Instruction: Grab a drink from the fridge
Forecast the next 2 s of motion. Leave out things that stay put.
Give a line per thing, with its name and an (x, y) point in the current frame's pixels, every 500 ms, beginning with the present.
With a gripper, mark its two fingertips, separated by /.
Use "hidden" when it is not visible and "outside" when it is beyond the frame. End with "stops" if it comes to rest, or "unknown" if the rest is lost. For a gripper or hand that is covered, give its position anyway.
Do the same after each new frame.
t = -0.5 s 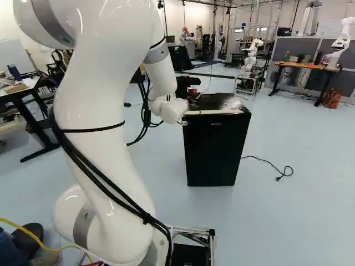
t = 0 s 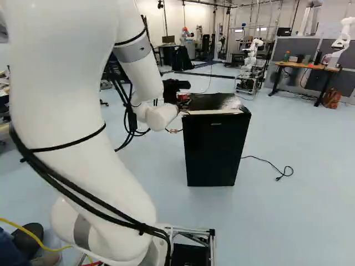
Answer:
red soda can: (183, 100) (172, 110) (169, 117) (165, 123) (162, 128)
black robot gripper: (178, 100)/(190, 101) (169, 110)/(180, 111) (165, 116)/(177, 117) (161, 122)/(173, 123) (158, 126)/(170, 127)

